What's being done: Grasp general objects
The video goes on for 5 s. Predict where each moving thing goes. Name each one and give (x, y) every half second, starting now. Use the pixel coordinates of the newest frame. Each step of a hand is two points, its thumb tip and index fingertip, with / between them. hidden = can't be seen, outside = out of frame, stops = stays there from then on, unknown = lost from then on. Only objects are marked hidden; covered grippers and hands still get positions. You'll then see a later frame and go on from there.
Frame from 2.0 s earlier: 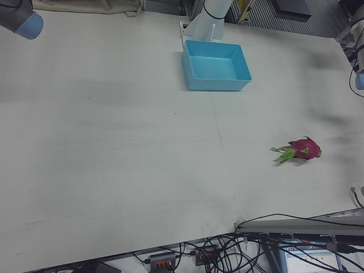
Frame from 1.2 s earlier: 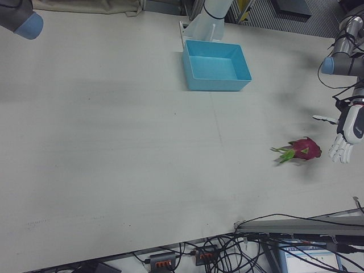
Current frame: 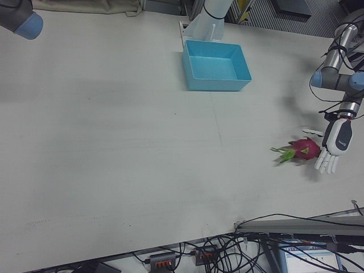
pink dragon fruit: (301, 150) (301, 148) (301, 145) (300, 148) (297, 145) (295, 143) (294, 144) (293, 144) (292, 144) (291, 140) (293, 135)
white five-fingered robot hand: (303, 130)/(316, 168) (303, 130)/(315, 161) (304, 129)/(313, 155) (305, 133)/(316, 152) (314, 137)/(316, 145) (313, 132)/(315, 149) (303, 122)/(316, 160) (295, 122)/(306, 163) (287, 123)/(296, 164) (288, 122)/(297, 157) (286, 125)/(297, 146)

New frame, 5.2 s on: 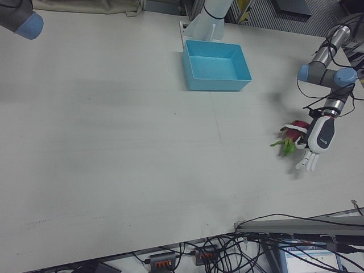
white five-fingered robot hand: (284, 126)/(296, 142) (285, 124)/(293, 142) (286, 122)/(290, 142) (287, 119)/(289, 143) (288, 115)/(289, 146) (288, 111)/(290, 150) (292, 111)/(292, 149) (295, 112)/(294, 148) (298, 113)/(296, 147) (297, 112)/(297, 144) (296, 112)/(299, 141)

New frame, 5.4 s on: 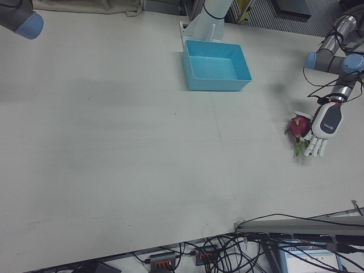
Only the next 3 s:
pink dragon fruit: (299, 129) (297, 124) (296, 119) (285, 96) (268, 65) (256, 55) (243, 44)
white five-fingered robot hand: (295, 112)/(300, 139) (293, 108)/(299, 134) (291, 104)/(297, 129) (284, 79)/(281, 106) (273, 48)/(259, 77) (262, 39)/(245, 65) (252, 30)/(231, 53)

